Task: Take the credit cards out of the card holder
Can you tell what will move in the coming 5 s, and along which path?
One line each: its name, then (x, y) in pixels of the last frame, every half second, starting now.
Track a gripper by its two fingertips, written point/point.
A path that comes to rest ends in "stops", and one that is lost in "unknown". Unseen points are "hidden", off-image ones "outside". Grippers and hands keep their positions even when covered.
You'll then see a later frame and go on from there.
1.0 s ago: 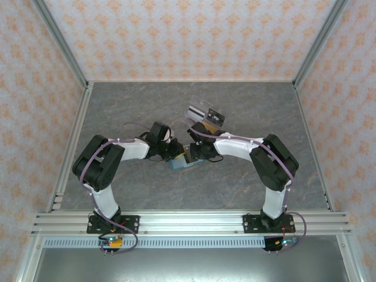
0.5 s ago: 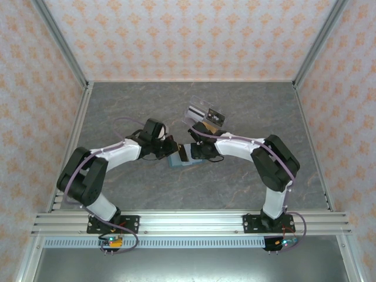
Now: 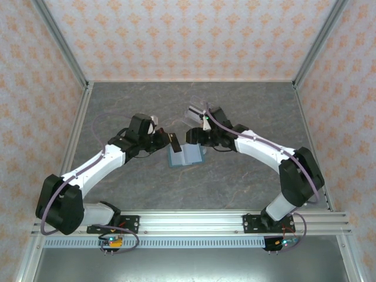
black credit card: (175, 142) (183, 132) (186, 127) (188, 127) (198, 117) (211, 106) (214, 112) (212, 114) (213, 114) (215, 116) (216, 116)
robot's left gripper: (170, 140)/(170, 140) (180, 127)/(180, 127) (180, 126)/(180, 126) (179, 126)/(179, 125) (154, 143)/(168, 133) (144, 147)/(161, 137) (144, 148)/(161, 138) stops
robot's right gripper: (188, 138)/(199, 139) (189, 126)/(196, 131) (189, 126)/(191, 129) (190, 126)/(190, 126) (204, 114)/(204, 114) (213, 105)/(213, 105) (217, 110)/(217, 110) (215, 111)/(216, 110) (217, 112)/(217, 112) (218, 114)/(219, 114) (218, 112)/(225, 106)

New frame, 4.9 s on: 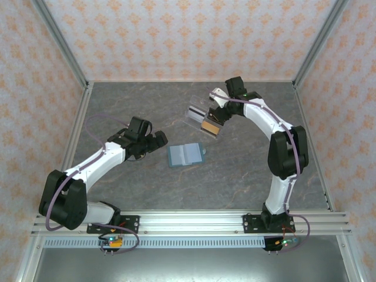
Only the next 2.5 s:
robot's left gripper: (146, 150)/(163, 141) (133, 143)/(152, 133) (103, 137)/(126, 129) (102, 138)/(123, 132) (112, 134)/(132, 132) (111, 134)/(132, 131)
robot's right gripper: (217, 115)/(223, 110) (229, 103)/(249, 100) (255, 115)/(277, 121) (262, 126)/(282, 133) (254, 130)/(274, 134) (256, 129)/(276, 134)

